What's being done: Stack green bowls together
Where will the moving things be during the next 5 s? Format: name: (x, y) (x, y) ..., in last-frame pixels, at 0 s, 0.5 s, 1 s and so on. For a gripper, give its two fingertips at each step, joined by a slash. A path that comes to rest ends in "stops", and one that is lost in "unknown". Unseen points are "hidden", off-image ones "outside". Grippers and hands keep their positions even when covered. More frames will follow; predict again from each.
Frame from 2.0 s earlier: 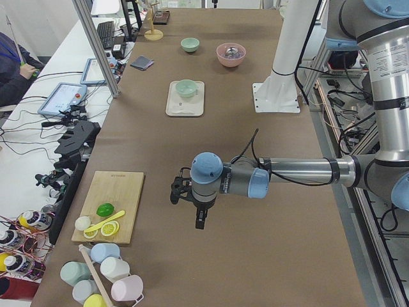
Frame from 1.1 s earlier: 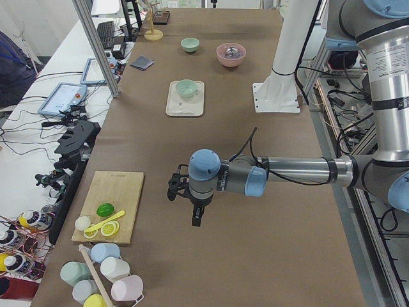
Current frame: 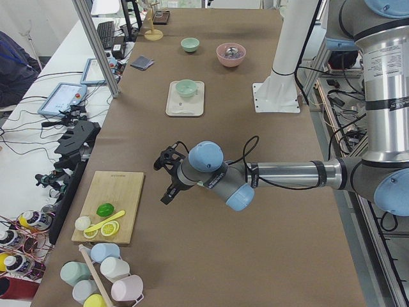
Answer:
green bowl: (203, 177) (203, 177) (203, 177) (203, 177) (203, 177) (201, 167) (197, 144) (192, 121) (189, 105) (188, 96) (187, 87)
robot's left gripper: (164, 198)/(179, 181) (173, 190)/(183, 172) (190, 191)/(196, 173) (198, 190)/(202, 178) (200, 186)/(201, 185) (200, 182)/(200, 182) (195, 156)/(195, 155) (189, 120)/(189, 119) (189, 96)/(189, 96) (185, 92)/(186, 91) (187, 91)/(187, 91)
robot's right gripper: (207, 6)/(203, 1) (207, 9)/(204, 4) (206, 15)/(204, 10) stops

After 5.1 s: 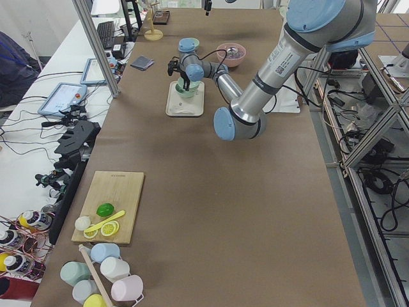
robot's left gripper: (187, 91)/(187, 90) (185, 91)/(185, 90) (183, 93)/(183, 92) (183, 93)/(183, 93) (183, 93)/(183, 93) (184, 94)/(184, 93) (184, 94)/(184, 93) (182, 95)/(185, 86) (177, 104)/(181, 93) (163, 137)/(172, 124) (160, 159)/(172, 145)
robot's right gripper: (206, 16)/(205, 10) (206, 16)/(205, 10) (206, 16)/(205, 10) (206, 16)/(205, 10) (206, 16)/(205, 10) (206, 16)/(205, 10) (206, 16)/(205, 10) (206, 16)/(205, 10) (201, 17)/(200, 12) (192, 26)/(192, 20) (190, 36)/(191, 31)

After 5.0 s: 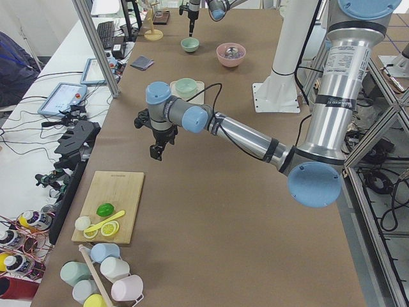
green bowl: (190, 45) (190, 45) (190, 45) (188, 44) (186, 43) (184, 47) (182, 54) (182, 62) (183, 71) (184, 81) (185, 83)
robot's left gripper: (160, 159)/(172, 145) (160, 160)/(172, 146) (160, 161)/(172, 146) (160, 161)/(172, 146) (160, 165)/(172, 150) (163, 196)/(171, 177) (162, 235)/(171, 211) (167, 243)/(175, 218) (171, 245)/(178, 220) stops
robot's right gripper: (190, 36)/(191, 31) (191, 42)/(191, 37) (192, 42)/(192, 38) (192, 40)/(192, 40) (188, 38)/(188, 38) (182, 39)/(182, 38) (183, 49)/(183, 49) (189, 66)/(190, 66) (190, 75)/(190, 74) (188, 77)/(189, 77) (189, 78)/(189, 78)

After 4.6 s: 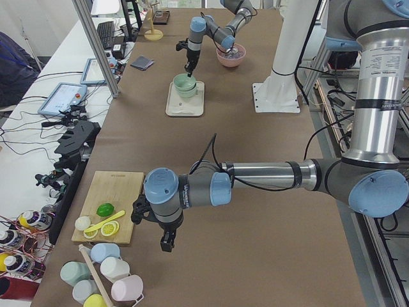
robot's left gripper: (171, 245)/(178, 220) (171, 245)/(178, 220) (171, 245)/(178, 219) (171, 245)/(178, 220) (173, 242)/(177, 217) (179, 241)/(181, 215) (186, 244)/(187, 218) (185, 240)/(186, 214) (181, 232)/(184, 207) (182, 233)/(185, 208) (186, 235)/(188, 210)
robot's right gripper: (188, 77)/(189, 77) (189, 78)/(189, 78) (190, 79)/(190, 79) (187, 79)/(190, 76) (181, 71)/(185, 64) (177, 47)/(178, 40) (187, 22)/(185, 15) (204, 10)/(203, 3) (213, 7)/(212, 2) (214, 8)/(212, 3) (212, 5)/outside

